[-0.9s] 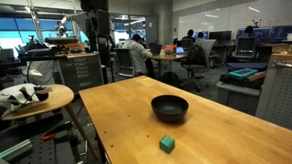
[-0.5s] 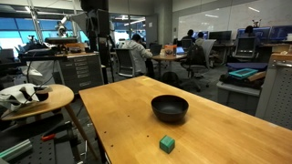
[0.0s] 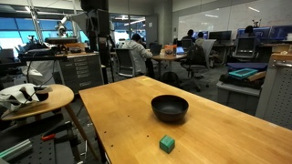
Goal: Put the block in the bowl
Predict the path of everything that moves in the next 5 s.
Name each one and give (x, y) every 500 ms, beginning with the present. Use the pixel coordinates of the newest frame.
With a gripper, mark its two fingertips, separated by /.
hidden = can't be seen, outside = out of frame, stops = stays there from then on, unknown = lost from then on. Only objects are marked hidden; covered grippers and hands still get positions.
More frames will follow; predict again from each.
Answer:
green block: (167, 144) (167, 144) (167, 144) (167, 144) (167, 144) (167, 144) (167, 144) (167, 144) (167, 144) (171, 143) (171, 134)
gripper: (102, 51)/(94, 50) (103, 54)/(94, 52) (120, 57)/(107, 56) (138, 77)/(121, 72) (148, 96)/(129, 89) (151, 115)/(132, 107) (158, 134)/(138, 124) (169, 143)/(149, 132) (180, 151)/(159, 140) (180, 149)/(169, 143) (183, 137)/(172, 133)

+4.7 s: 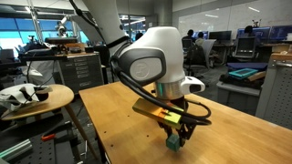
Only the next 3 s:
green block: (173, 143) (169, 127) (164, 112) (160, 98) (160, 104) (166, 109) (167, 110)
gripper: (182, 145)/(171, 140) (183, 128)/(172, 125) (174, 110)/(165, 108) (166, 98)/(158, 97) (165, 103)/(158, 102) (173, 111)/(164, 110) (185, 102)/(168, 101)

